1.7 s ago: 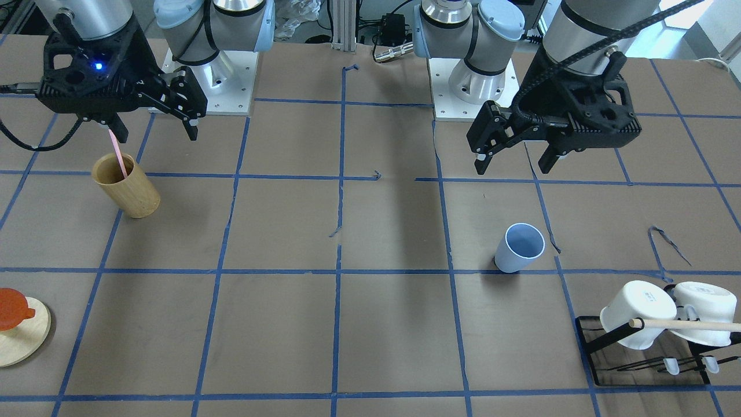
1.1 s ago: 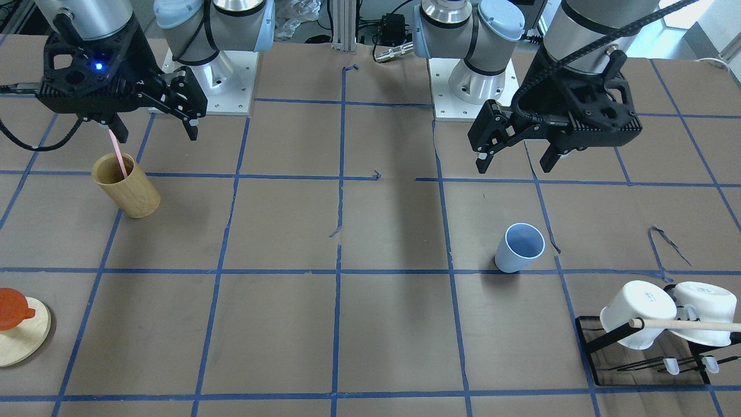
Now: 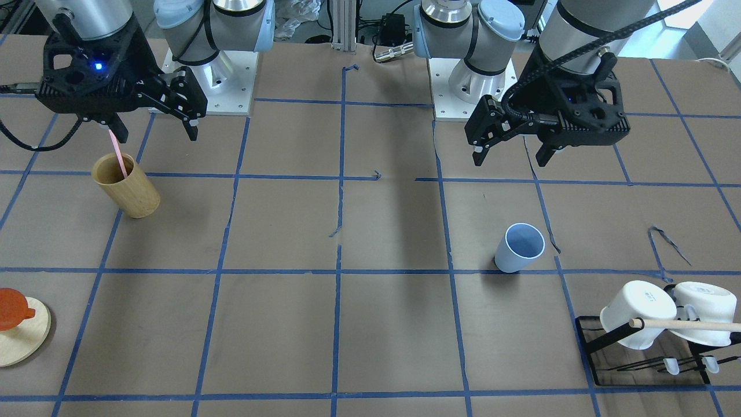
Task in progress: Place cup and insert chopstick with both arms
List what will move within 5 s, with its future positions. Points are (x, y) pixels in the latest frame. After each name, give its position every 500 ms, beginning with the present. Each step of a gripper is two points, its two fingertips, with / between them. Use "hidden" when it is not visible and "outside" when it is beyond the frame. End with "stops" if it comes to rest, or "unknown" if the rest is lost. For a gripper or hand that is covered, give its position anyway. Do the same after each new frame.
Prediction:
light blue cup: (519, 248) (519, 248) (519, 248) (519, 248) (519, 248) (519, 248) (519, 248) (519, 248) (509, 248) (464, 251) (417, 259)
pink chopstick: (119, 159) (119, 159) (119, 159) (119, 159) (119, 159) (119, 159) (119, 159) (119, 159) (118, 158) (112, 157) (103, 150)
robot's left gripper: (536, 162)/(479, 161) (536, 159)/(479, 159) (544, 158)/(486, 159) (546, 161)/(490, 164) (544, 180)/(493, 185) (555, 225)/(507, 228) (535, 235)/(494, 237) (518, 244)/(495, 244) (507, 246)/(505, 247) (470, 251)/(468, 251) (400, 257)/(398, 258)
robot's right gripper: (192, 137)/(128, 139) (191, 139)/(127, 139) (167, 141)/(104, 141) (135, 131)/(76, 127) (115, 127)/(63, 124) (126, 129)/(80, 125) (130, 127)/(92, 124) (128, 129)/(102, 127) (125, 126)/(106, 125) (114, 122)/(110, 122) (102, 111)/(98, 111)

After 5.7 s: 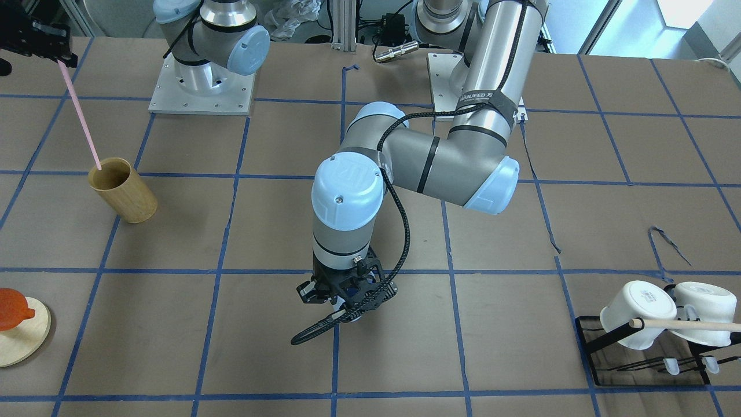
pink chopstick: (79, 114) (89, 130) (100, 147) (111, 163) (194, 198) (282, 234) (329, 227) (337, 236) (340, 248) (343, 260) (345, 265)
robot's left gripper: (336, 298)/(334, 299) (327, 298)/(325, 299) (344, 294)/(311, 310) (429, 264)/(378, 280) (519, 187)/(469, 197) (527, 157)/(479, 164) stops
robot's right gripper: (74, 61)/(69, 61) (59, 52)/(54, 52) (75, 83)/(69, 84) (106, 106)/(100, 107) (177, 145)/(171, 146) (283, 170)/(277, 170) (336, 163)/(331, 163) (347, 175)/(342, 175) (350, 191)/(345, 190) (351, 204)/(347, 203) (354, 211)/(342, 210)

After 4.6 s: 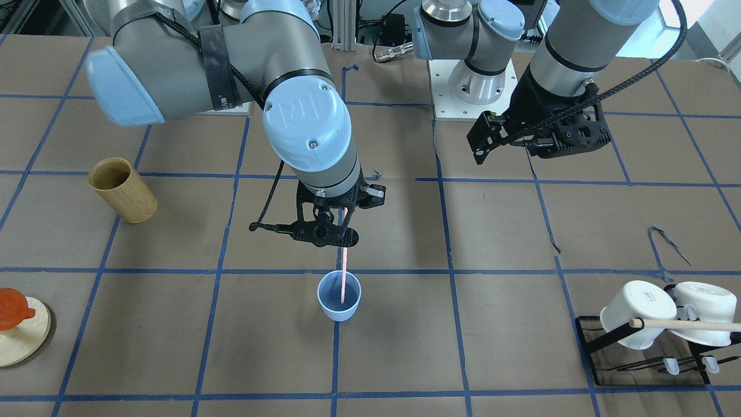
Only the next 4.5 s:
robot's right gripper: (351, 205)/(346, 204) (357, 213)/(338, 210) (316, 226)/(266, 222) (236, 169)/(170, 174) (213, 146)/(148, 152) (208, 139)/(142, 146) (200, 134)/(135, 136) stops

